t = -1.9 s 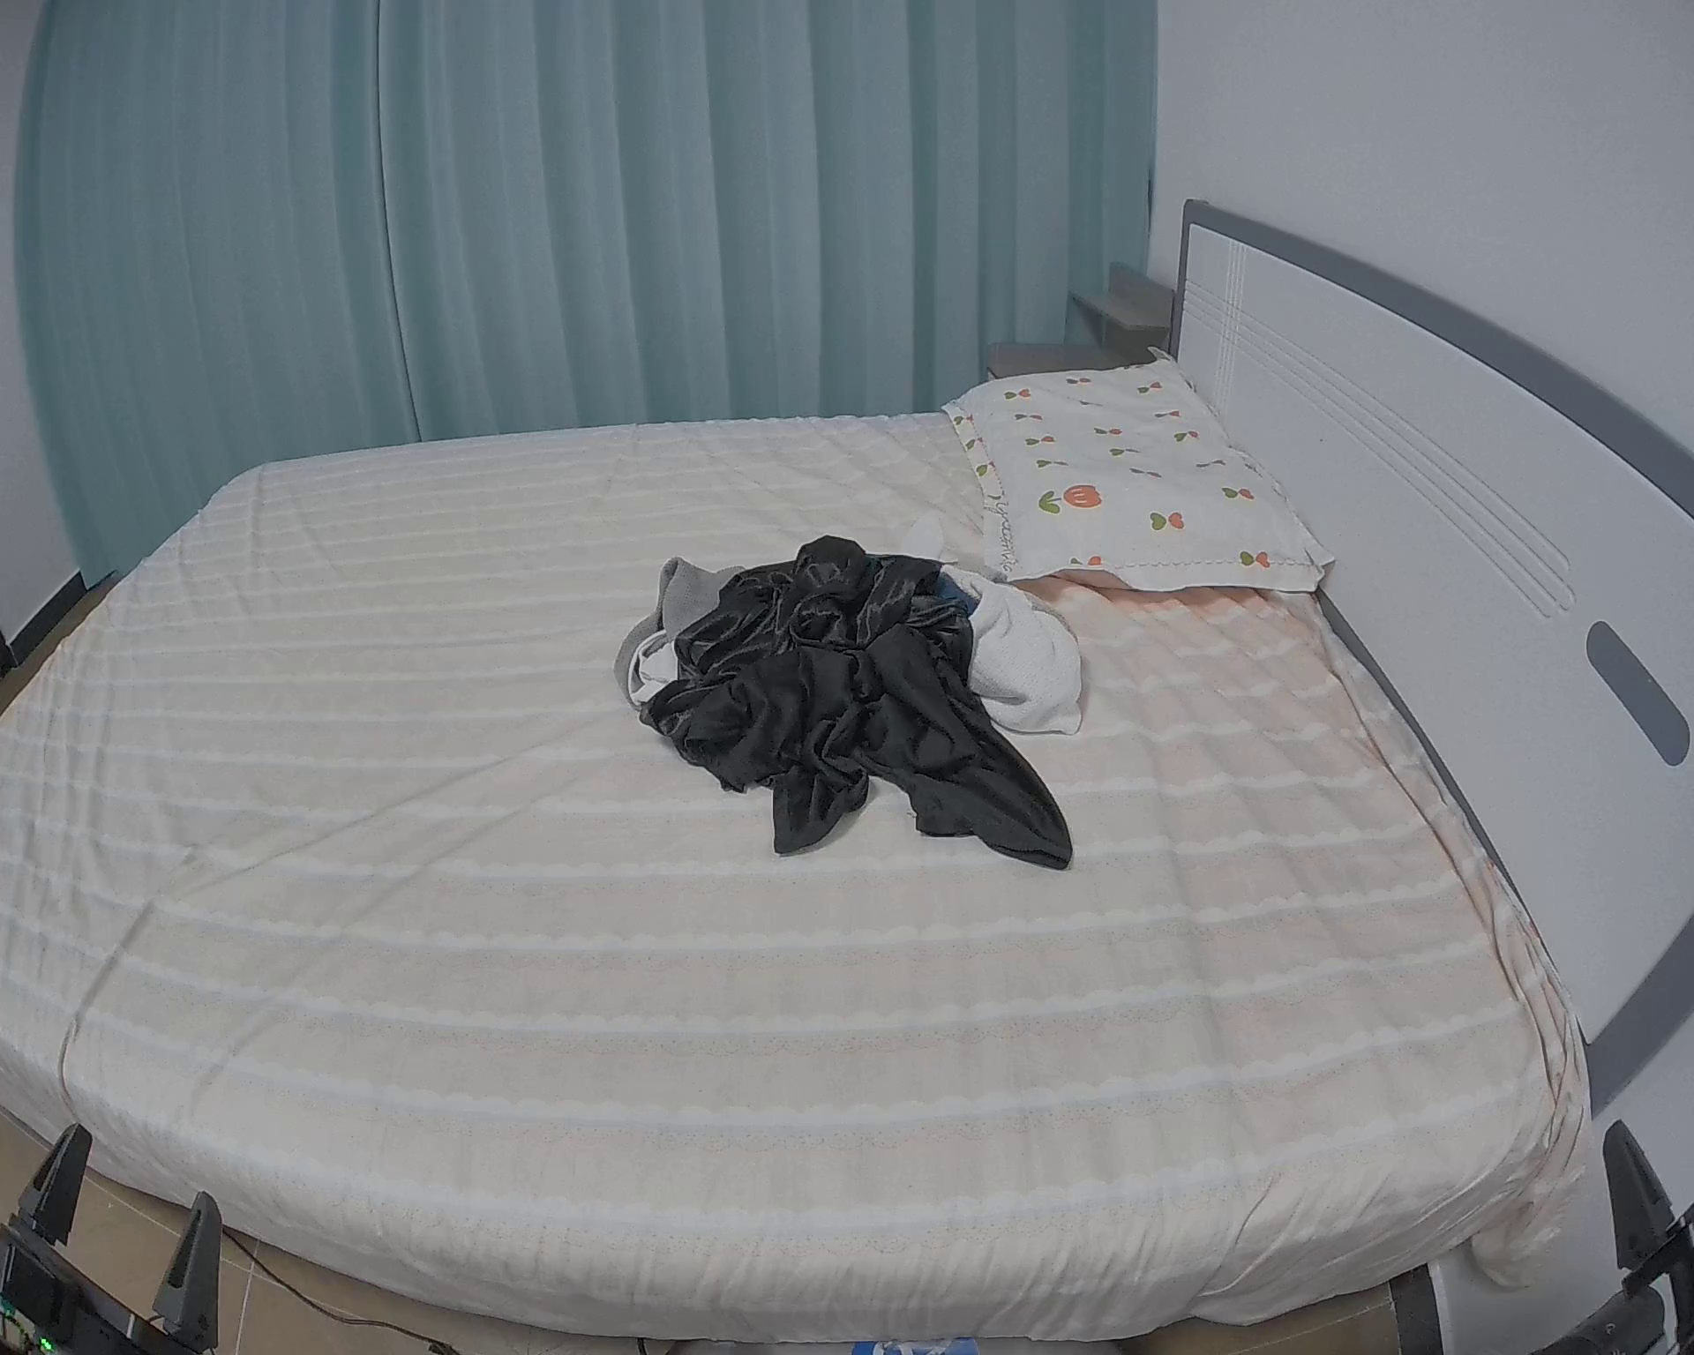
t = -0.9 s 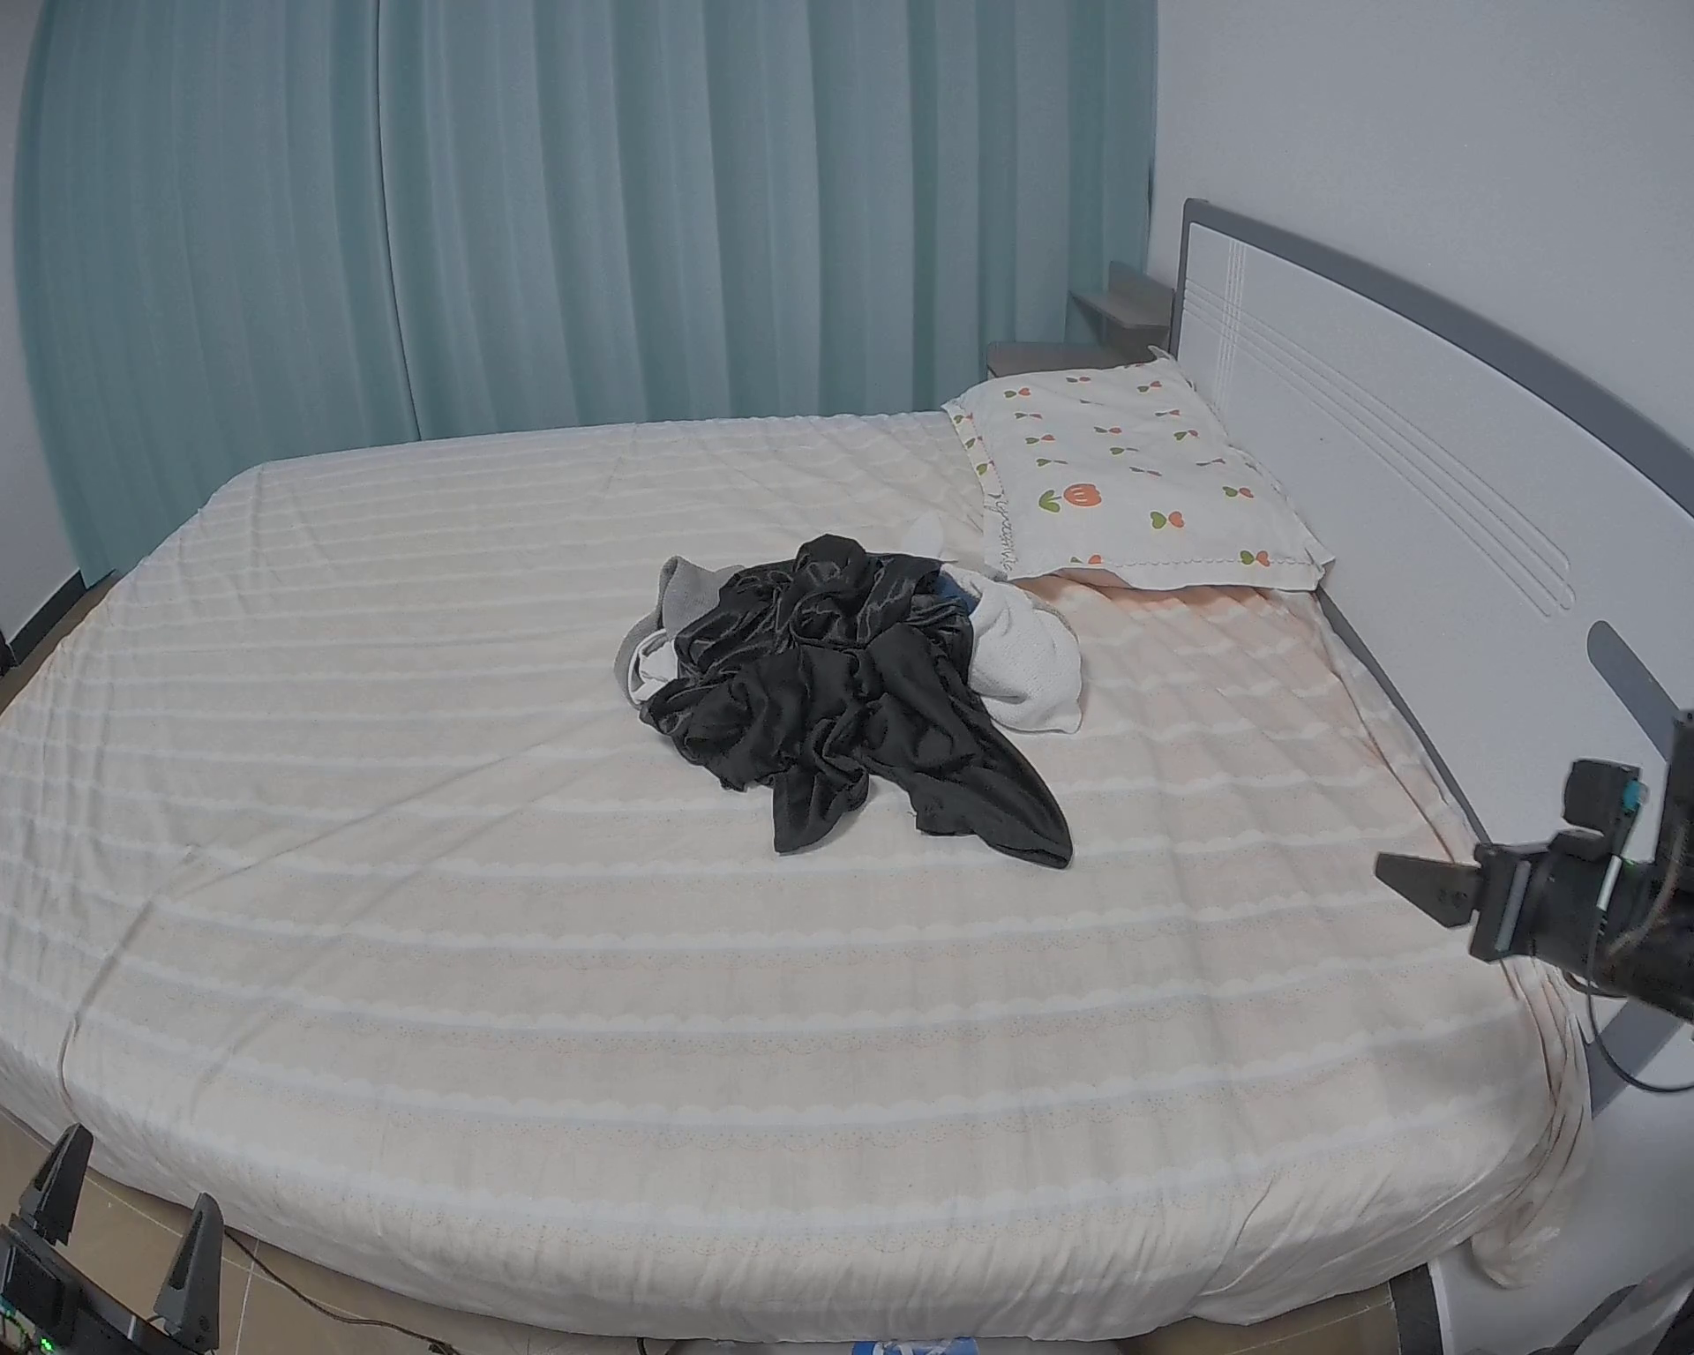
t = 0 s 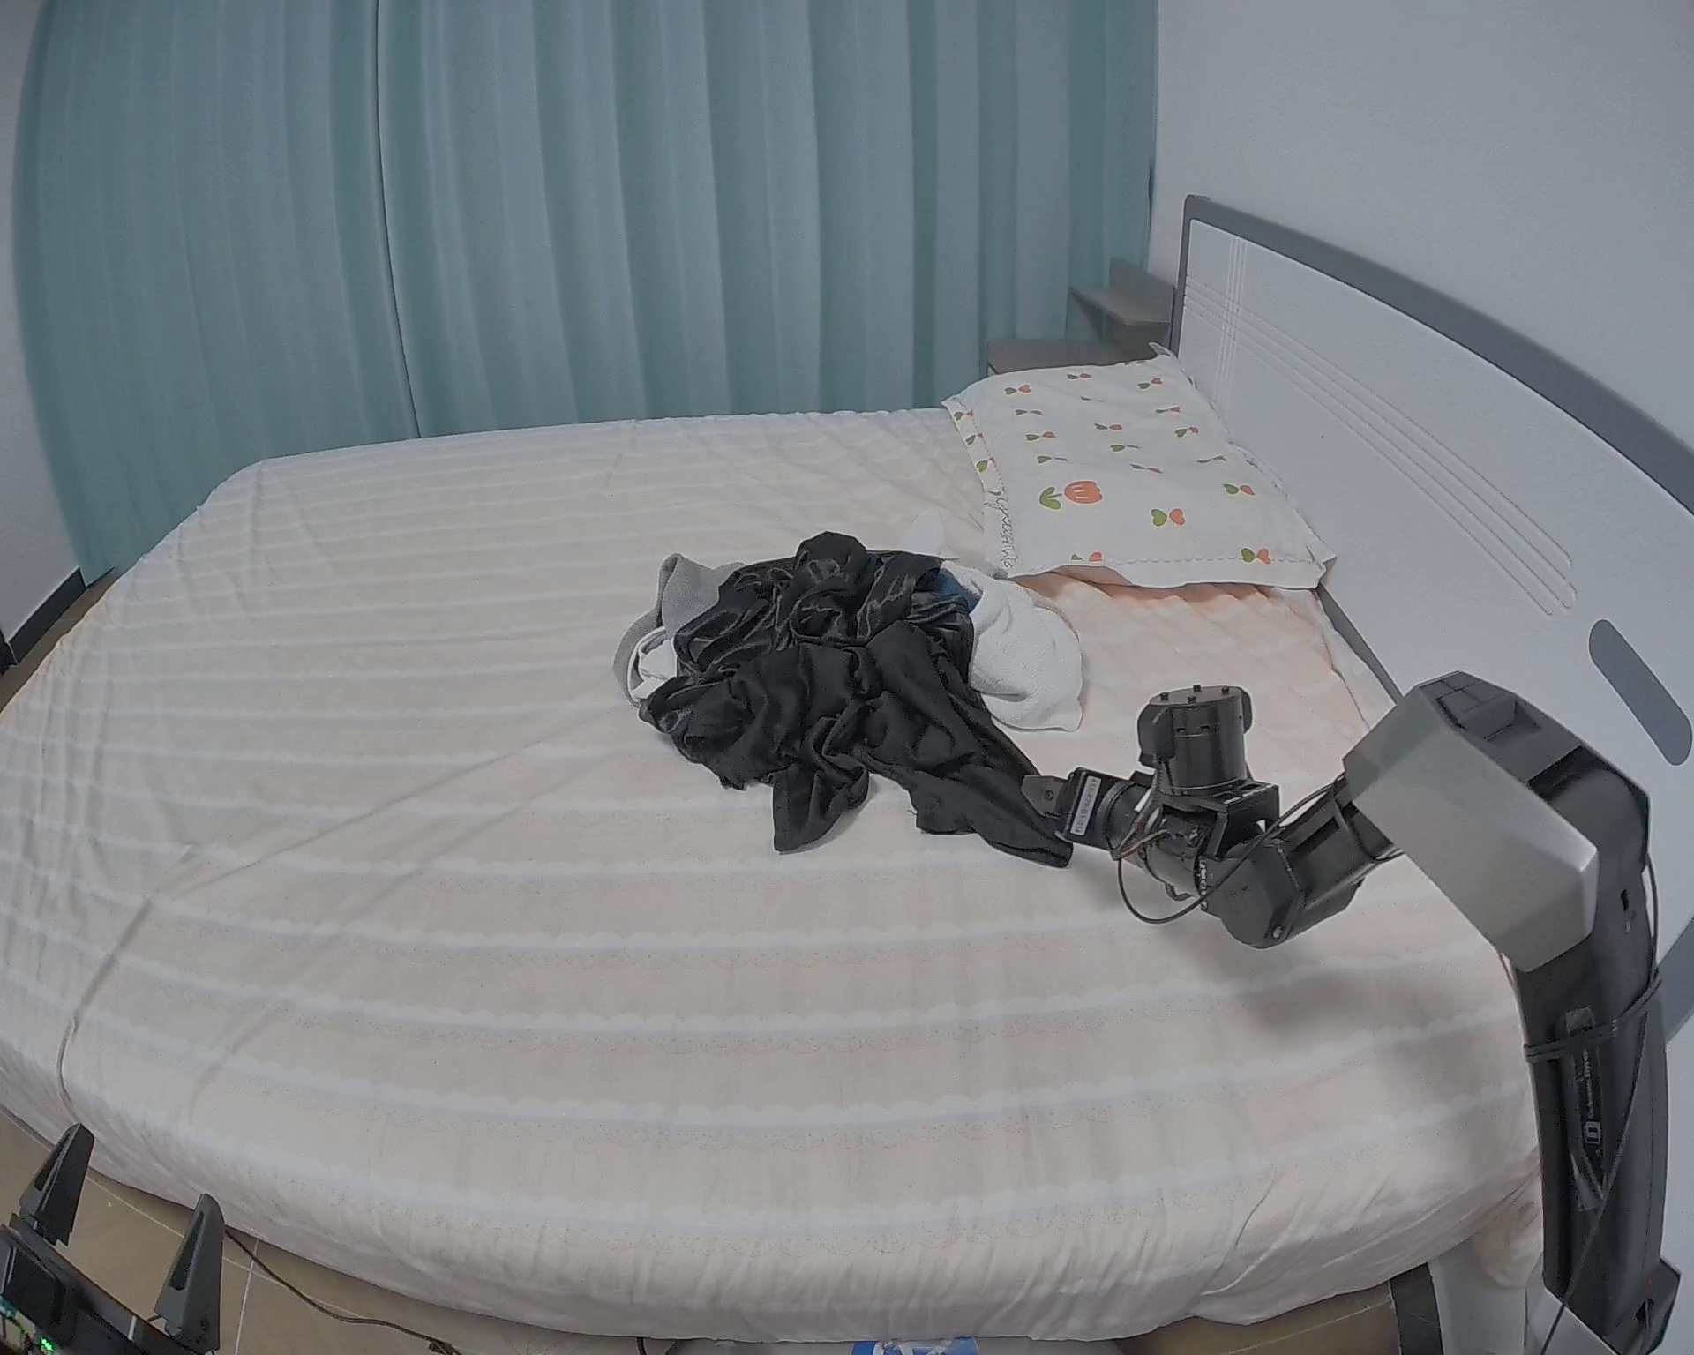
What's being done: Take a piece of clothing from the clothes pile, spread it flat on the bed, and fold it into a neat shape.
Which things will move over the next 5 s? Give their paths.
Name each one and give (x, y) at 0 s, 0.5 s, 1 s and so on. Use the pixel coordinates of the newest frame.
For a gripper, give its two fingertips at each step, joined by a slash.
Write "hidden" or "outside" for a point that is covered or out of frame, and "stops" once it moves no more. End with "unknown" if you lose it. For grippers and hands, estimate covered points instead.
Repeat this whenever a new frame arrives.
black T-shirt: (852, 736) (852, 736) (852, 736) (864, 744) (874, 761) (883, 786) (910, 811) (960, 839) (1011, 868) stops
robot's left gripper: (87, 1130)/(208, 1199) (86, 1130)/(208, 1199) (87, 1130)/(208, 1199) (87, 1130)/(207, 1198) (21, 1033)/(128, 1127) (211, 1018)/(331, 1132) (459, 984)/(593, 1064) (688, 915)/(837, 956) (751, 886)/(890, 902) (766, 877)/(892, 880) (801, 908)/(834, 903)
robot's right gripper: (1030, 775)/(1126, 801) (979, 792)/(1073, 816) (1011, 795)/(1017, 797) (1029, 808)/(1034, 810) (1040, 782)/(1046, 785) (998, 825)/(1005, 827) (1021, 776)/(1027, 778) (1119, 685)/(1124, 688) (1137, 703)/(1140, 705) (1163, 708)/(1165, 710) (1152, 702)/(1155, 704)

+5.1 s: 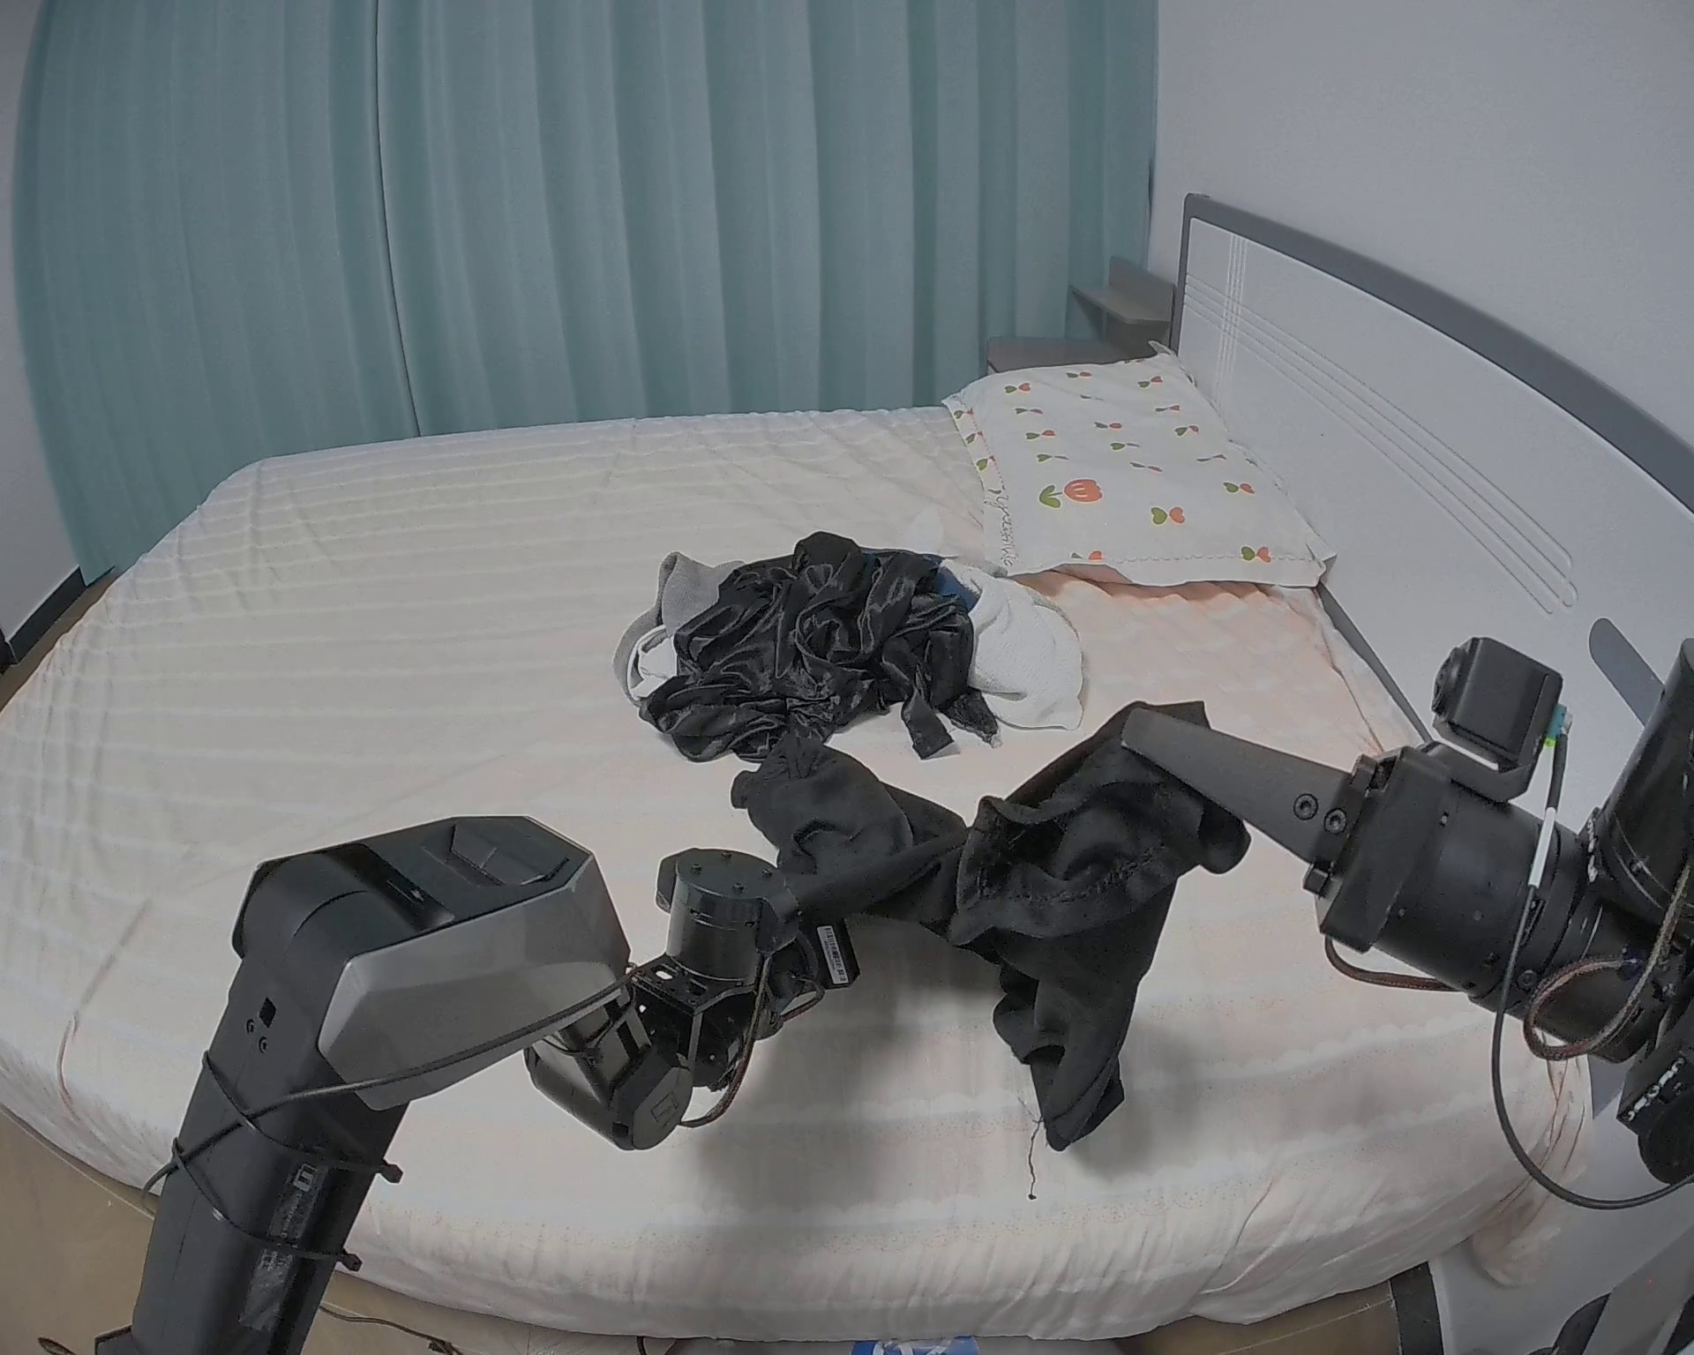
black T-shirt: (1011, 879) (963, 905) (948, 940) (939, 942) (933, 944) (942, 942) (971, 949) (1011, 953) (1019, 958) stops
robot's left gripper: (810, 911)/(820, 910) (790, 878)/(800, 875) (723, 907)/(732, 902) (727, 961)/(736, 956) (707, 966)/(715, 961) (690, 960)/(698, 955) (679, 955)/(687, 950) (669, 935)/(677, 930) (649, 915)/(657, 909) stops
robot's right gripper: (1141, 714)/(1144, 716) (1083, 661)/(1088, 664) (1144, 691)/(1148, 694) (1125, 757)/(1129, 760) (1129, 775)/(1134, 778) (1140, 761)/(1145, 764) (1142, 743)/(1147, 746) (1143, 724)/(1148, 727) (1142, 711)/(1148, 715) stops

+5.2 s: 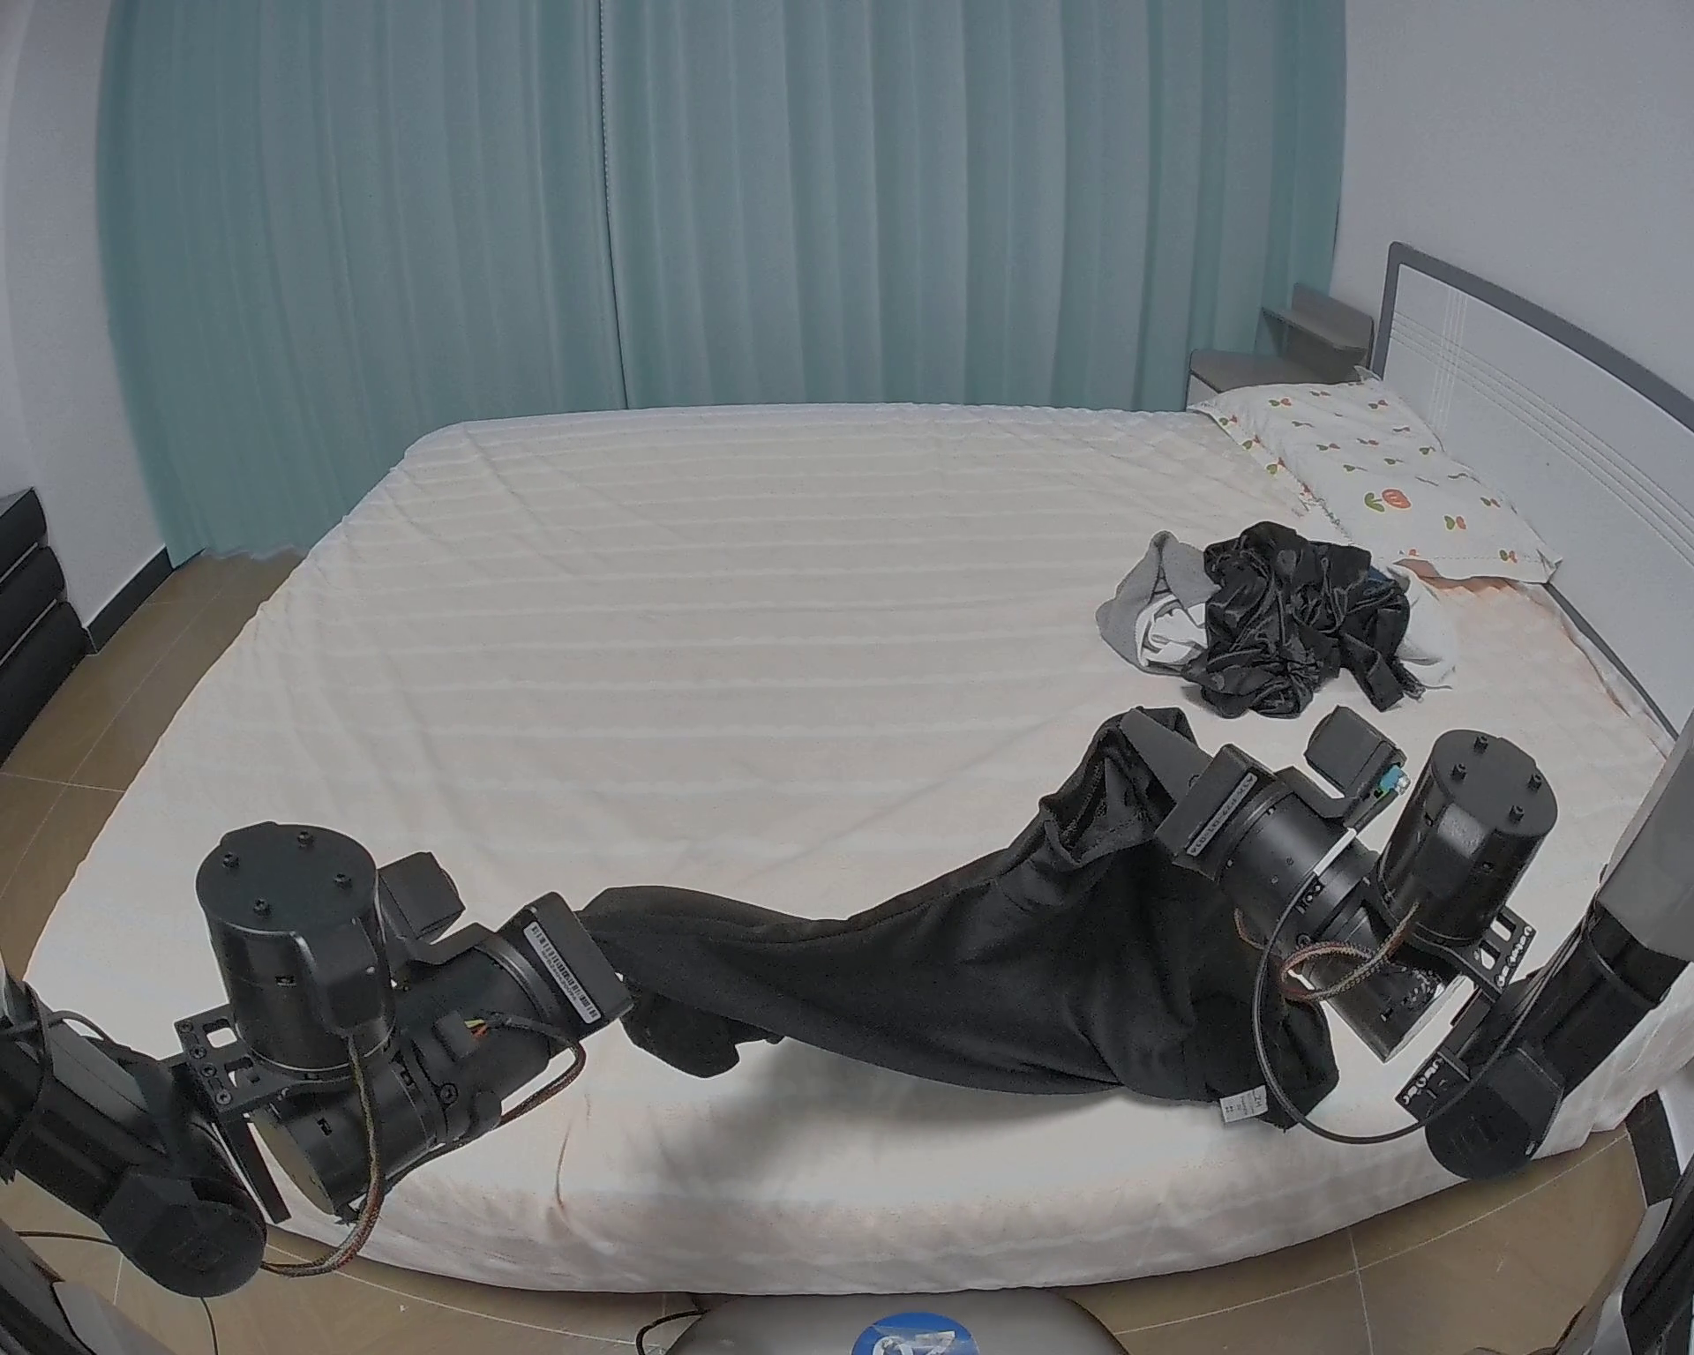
black T-shirt: (1027, 963) (1024, 973) (1025, 962) (1005, 829) (1015, 696) (1010, 708) (973, 784) (955, 836) (958, 875) (959, 910) (954, 924)
robot's left gripper: (645, 918)/(653, 912) (663, 929)/(671, 924) (657, 960)/(666, 956) (603, 738)/(612, 730) (568, 503)/(575, 491) (646, 594)/(652, 584) (695, 649)/(700, 641) (700, 707)/(706, 700) (707, 704)/(712, 697) (706, 705)/(718, 688) (655, 747)/(721, 657)
robot's right gripper: (1139, 710)/(1144, 714) (1146, 748)/(1152, 751) (1254, 766)/(1259, 769) (1447, 494)/(1448, 501) (1475, 152)/(1477, 162) (1321, 261)/(1325, 268) (1237, 387)/(1242, 392) (1215, 476)/(1220, 480) (1204, 507)/(1209, 511) (1183, 529)/(1206, 548) (1166, 568)/(1241, 626)

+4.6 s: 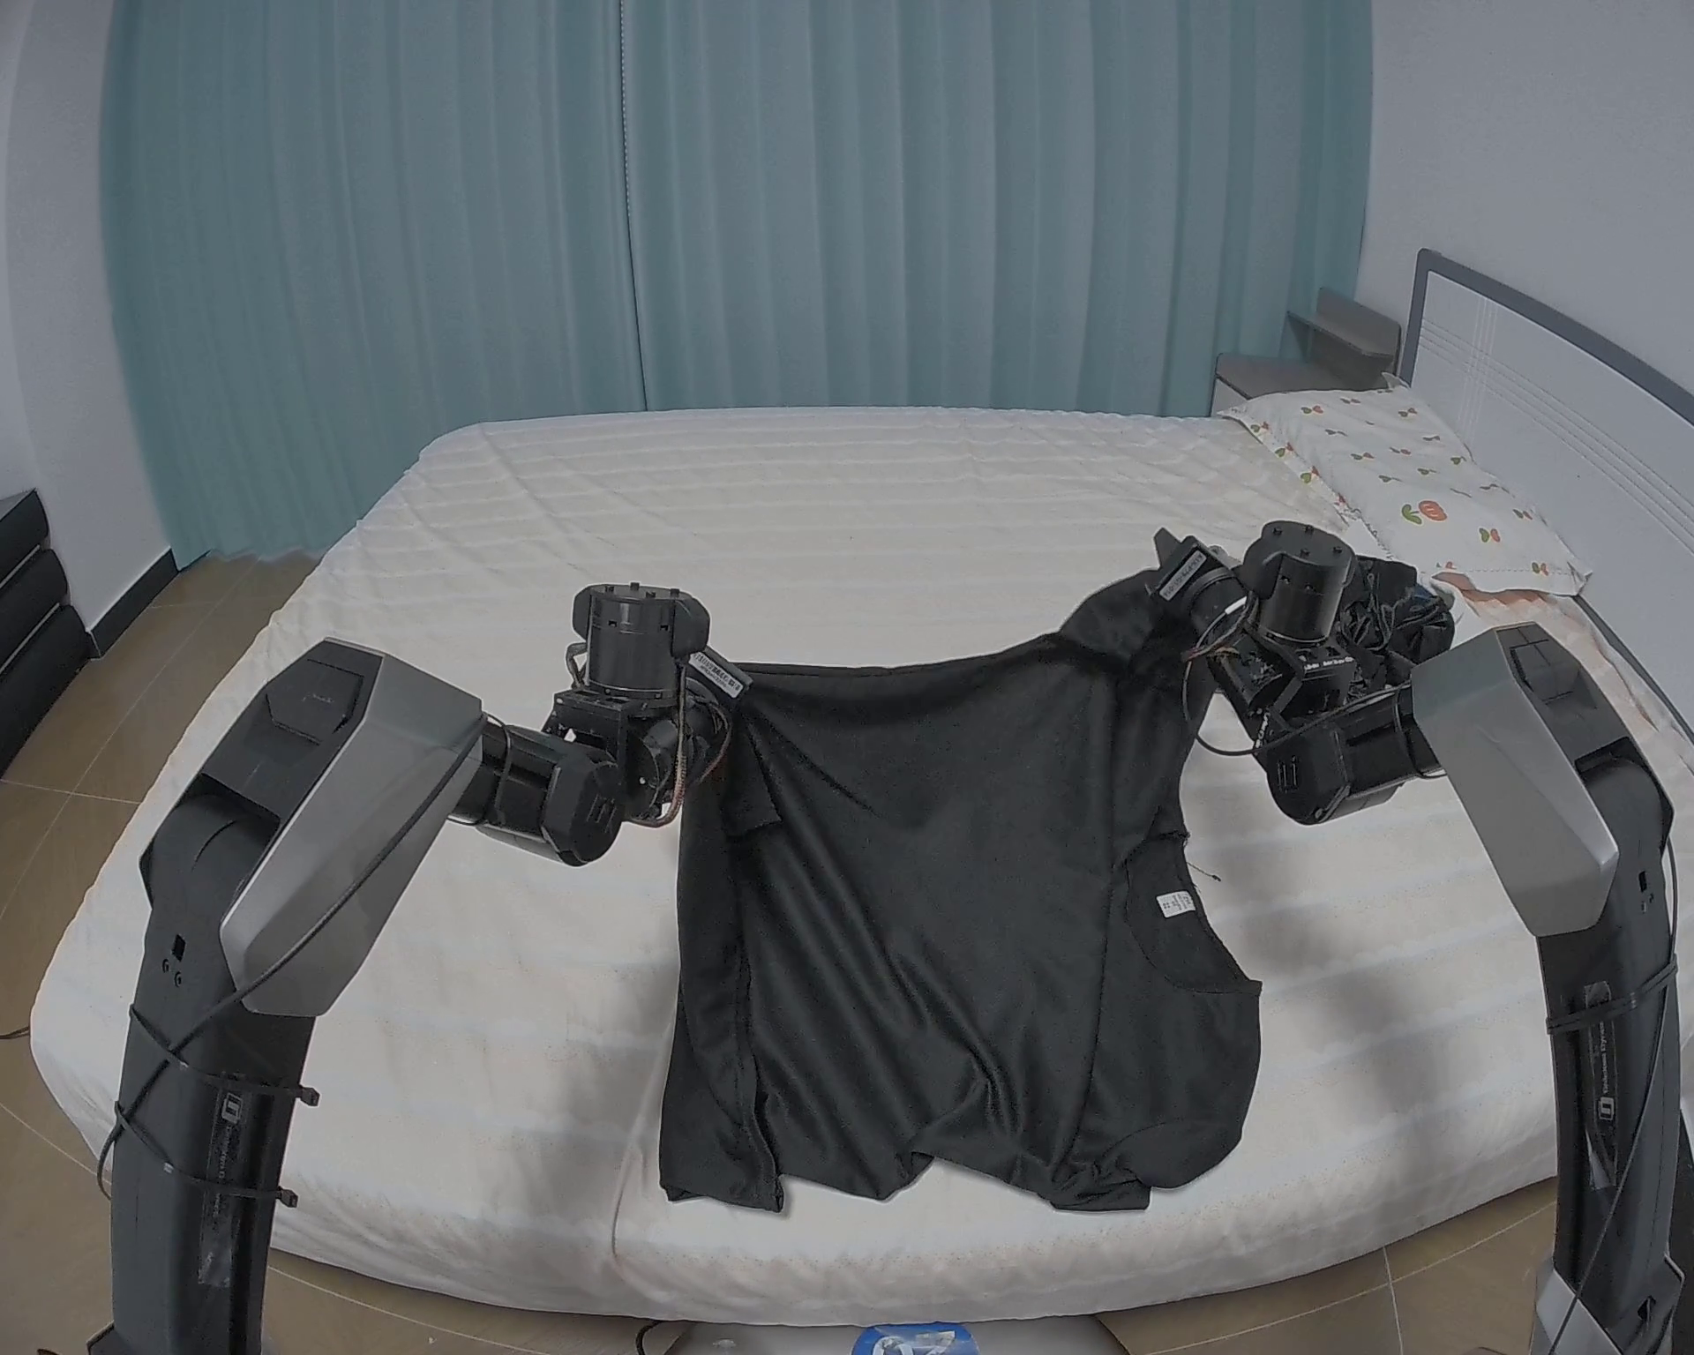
black T-shirt: (958, 916) (953, 926) (948, 945) (942, 947) (942, 950) (945, 963) (945, 963) (947, 963) (965, 962) (980, 959) (982, 958)
robot's left gripper: (696, 725)/(731, 677) (645, 746)/(714, 659) (600, 746)/(682, 676) (578, 760)/(667, 701) (593, 742)/(665, 659) (597, 747)/(658, 651) (586, 831)/(648, 734) (560, 955)/(634, 859) (596, 1032)/(682, 945) (640, 1039)/(739, 971) (674, 1043)/(798, 1011)
robot's right gripper: (1158, 533)/(1214, 577) (1167, 590)/(1244, 646) (1181, 669)/(1259, 716) (1181, 773)/(1258, 815) (1190, 853)/(1266, 890) (1204, 883)/(1278, 920) (1202, 926)/(1274, 962) (1230, 998)/(1234, 1001) (1327, 954)/(1331, 957) (1362, 915)/(1365, 919) (1366, 918)/(1368, 921)

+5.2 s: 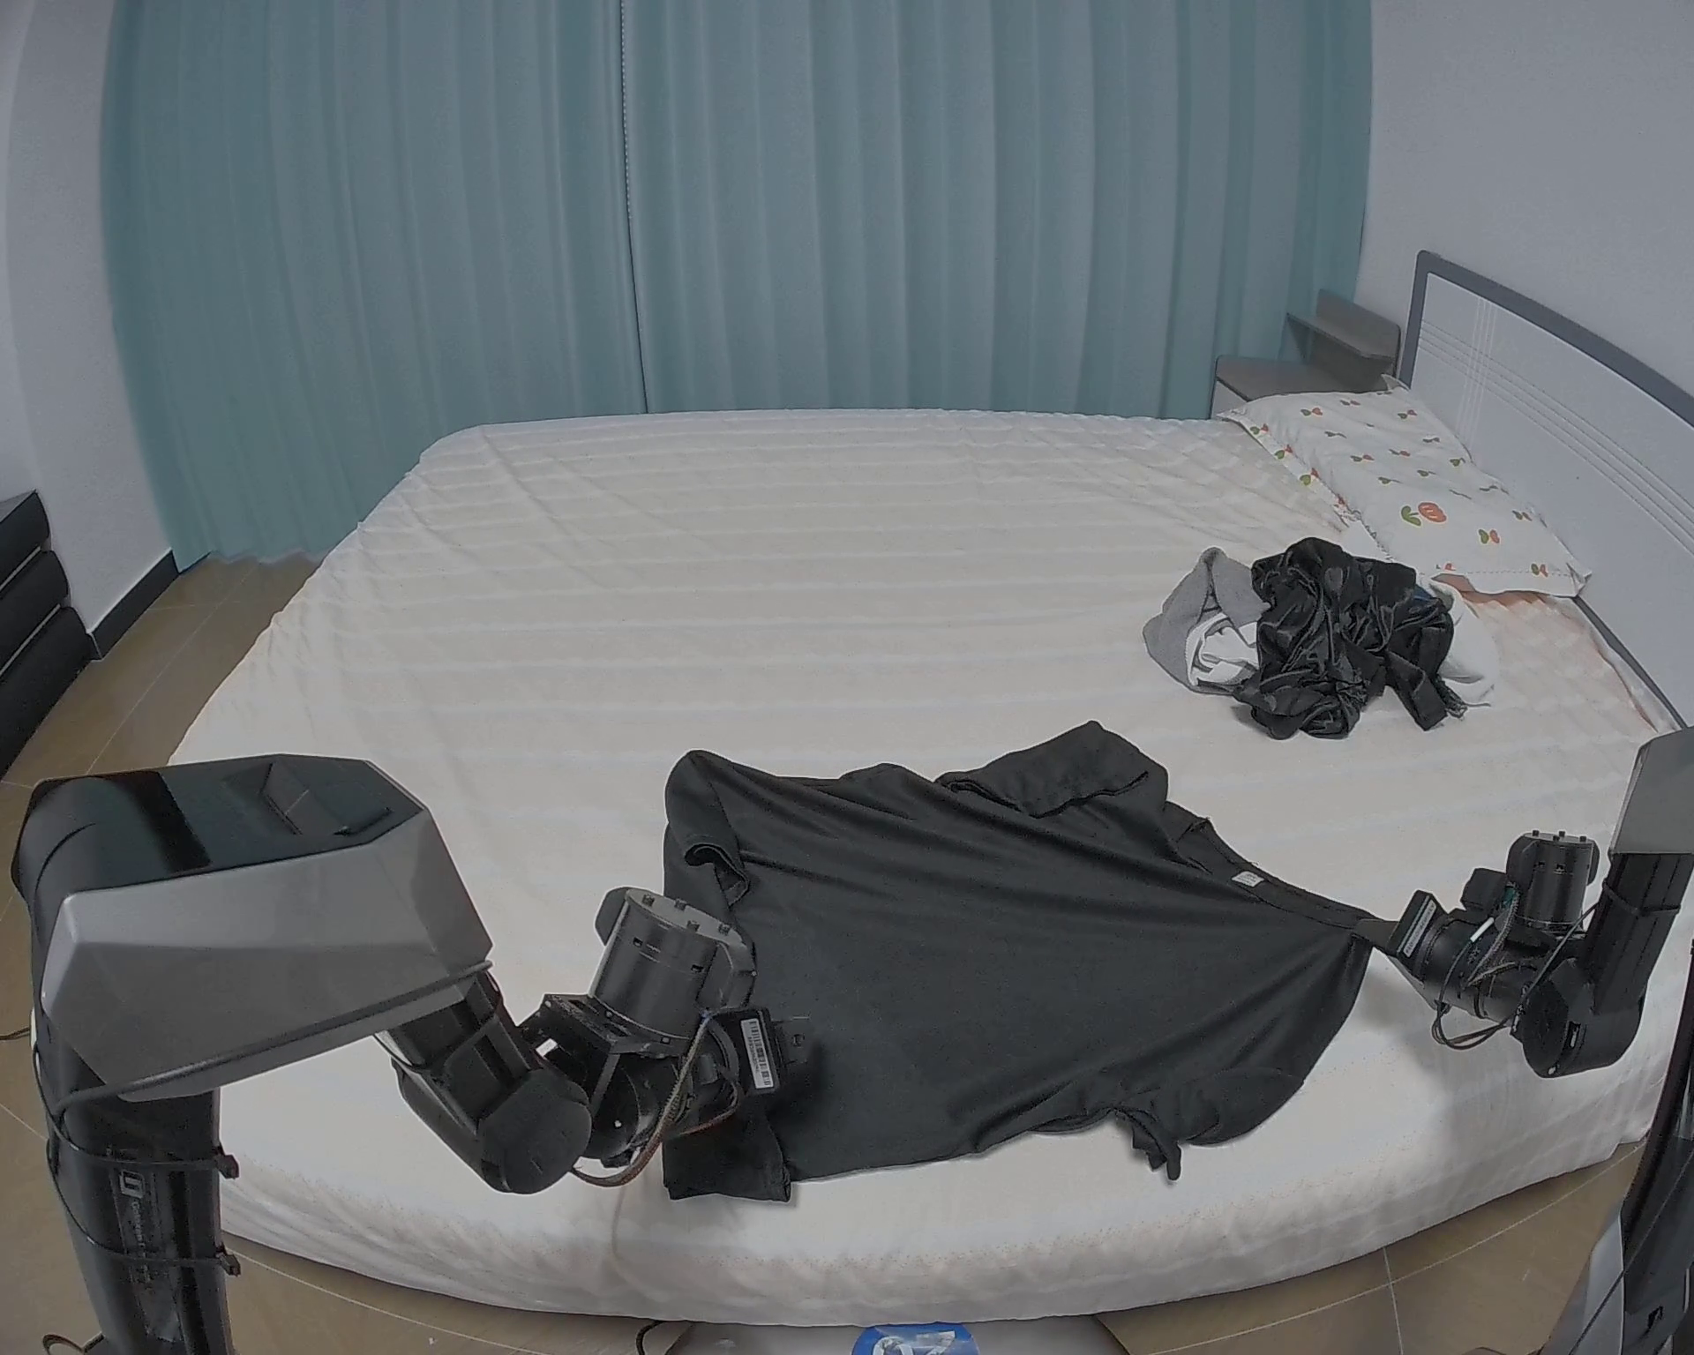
black T-shirt: (982, 958) (979, 958) (968, 956) (957, 953) (954, 959) (949, 974) (944, 989) (942, 995) (940, 991) (929, 983) (926, 983)
robot's left gripper: (672, 1046)/(801, 1029) (685, 1062)/(692, 1061) (571, 1058)/(578, 1056) (537, 1075)/(598, 1055) (543, 934)/(646, 874) (620, 911)/(701, 828) (632, 904)/(712, 826) (658, 875)/(698, 836) (619, 822)/(623, 818) (586, 752)/(590, 748) (550, 796)/(619, 728)

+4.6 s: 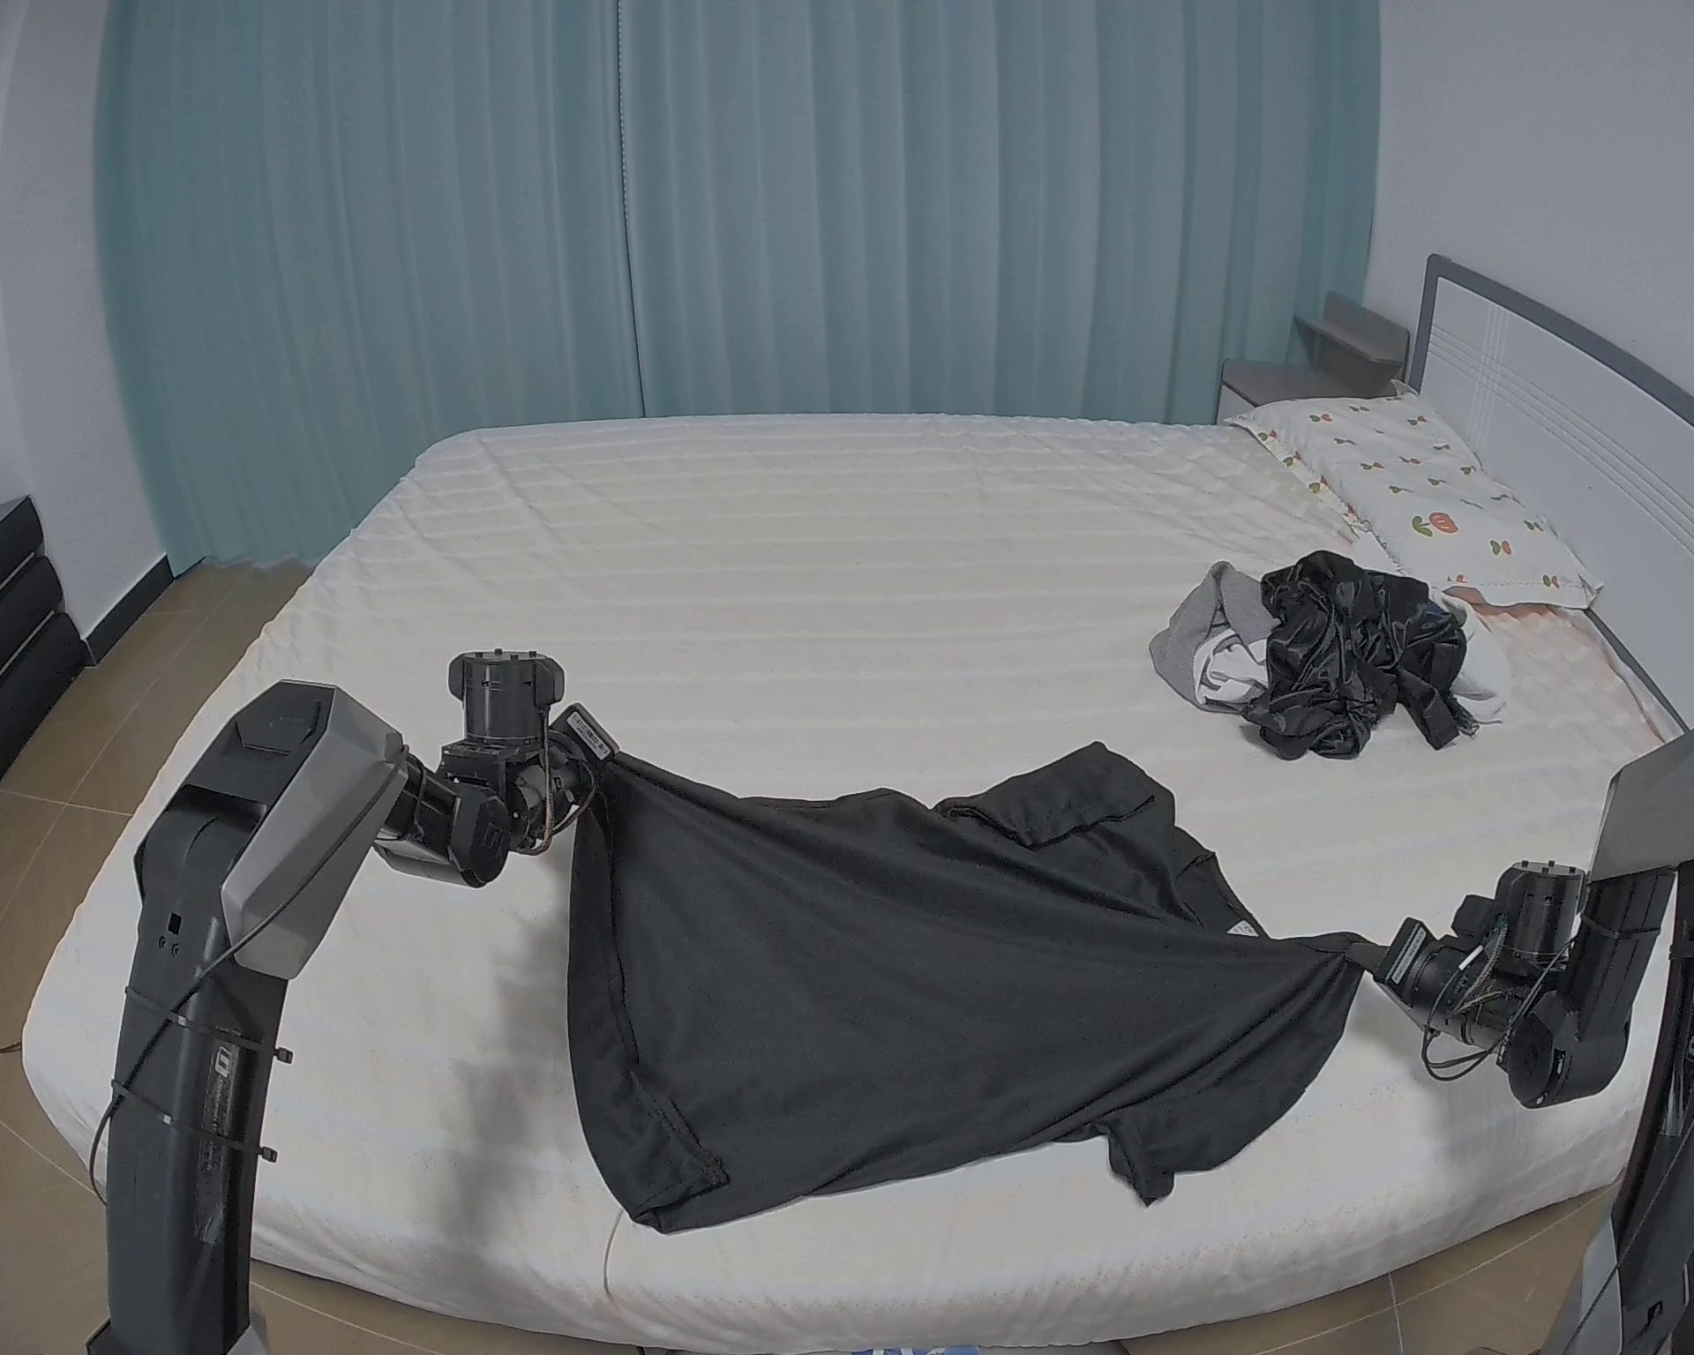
black T-shirt: (926, 982) (926, 983) (926, 984) (927, 975) (930, 927) (932, 908) (930, 908) (919, 911) stops
robot's left gripper: (587, 756)/(591, 752) (544, 810)/(612, 740) (514, 907)/(585, 833) (538, 1014)/(615, 921) (569, 1048)/(675, 987) (615, 1041)/(738, 1011) (566, 1069)/(695, 1064) (452, 1087)/(577, 1079) (380, 1092)/(495, 1071) (430, 991)/(526, 937) (519, 911)/(616, 862)
robot's right gripper: (1357, 944)/(1360, 947) (1359, 942)/(1362, 945) (1344, 908)/(1394, 959) (1344, 910)/(1397, 961) (1338, 970)/(1389, 1025) (1327, 987)/(1380, 1041) (1324, 991)/(1377, 1044) (1323, 992)/(1377, 1045) (1323, 993)/(1377, 1046) (1318, 994)/(1372, 1048) (1309, 1003)/(1365, 1055)

